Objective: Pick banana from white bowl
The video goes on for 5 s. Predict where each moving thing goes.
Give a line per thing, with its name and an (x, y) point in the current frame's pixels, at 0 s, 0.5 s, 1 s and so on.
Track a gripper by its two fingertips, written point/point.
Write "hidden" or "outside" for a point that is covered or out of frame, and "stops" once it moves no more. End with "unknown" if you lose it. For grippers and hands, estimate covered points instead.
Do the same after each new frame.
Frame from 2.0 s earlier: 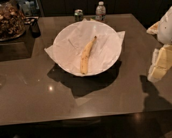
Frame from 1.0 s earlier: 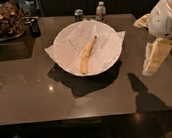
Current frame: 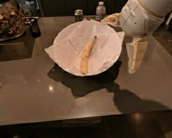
robot gripper: (101, 23)/(131, 73) (92, 20)/(123, 67) (85, 22)/(113, 62) (82, 25)/(106, 59) (79, 26)/(102, 58) (75, 27)/(97, 57) (73, 35)/(89, 56) (72, 44)/(84, 61) (70, 50)/(82, 65) (73, 48)/(87, 63) (75, 46)/(92, 61)

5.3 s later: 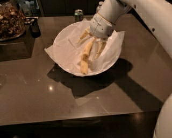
yellow banana: (87, 55) (87, 55) (87, 55) (86, 55) (85, 56) (86, 56) (89, 55) (97, 48) (104, 41) (108, 36) (106, 36)
white paper-lined bowl: (87, 48) (87, 48) (87, 48) (87, 48) (87, 48) (86, 48) (86, 48) (90, 47) (94, 46) (96, 46) (96, 46)
robot gripper: (77, 44)/(95, 59) (76, 46)/(93, 62) (75, 48)/(91, 64) (73, 52)/(88, 68) (74, 60)/(85, 70) (75, 61)/(83, 69) (78, 60)/(86, 68) (86, 51)/(93, 59) (92, 41)/(99, 50) (97, 33)/(104, 43) (100, 30)/(107, 41)

